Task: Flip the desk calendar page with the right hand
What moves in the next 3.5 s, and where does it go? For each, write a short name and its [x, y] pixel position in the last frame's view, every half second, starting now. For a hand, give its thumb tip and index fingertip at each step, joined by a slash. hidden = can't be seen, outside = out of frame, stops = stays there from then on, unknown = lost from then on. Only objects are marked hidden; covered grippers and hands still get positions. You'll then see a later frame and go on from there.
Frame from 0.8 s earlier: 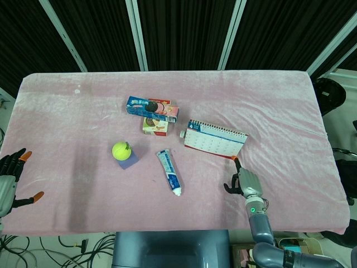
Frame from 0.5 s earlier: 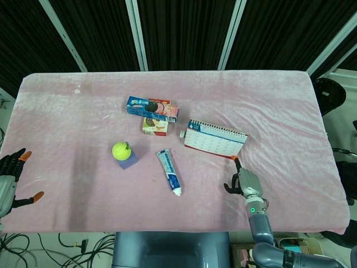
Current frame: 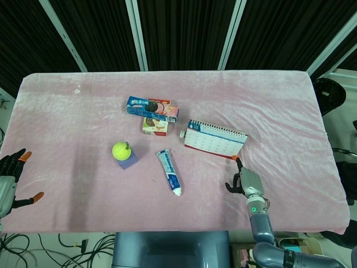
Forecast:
white spiral desk calendar: [215, 139] [215, 139] [213, 139] [212, 139] [217, 129] [220, 123] [219, 126] [218, 129]
right robot hand: [226, 184]/[234, 157] [226, 184]/[234, 157] [223, 180]/[229, 155] [217, 175]/[222, 152] [220, 157]/[224, 130] [230, 149]/[235, 114] [238, 152]/[242, 114] [241, 155]/[244, 118]

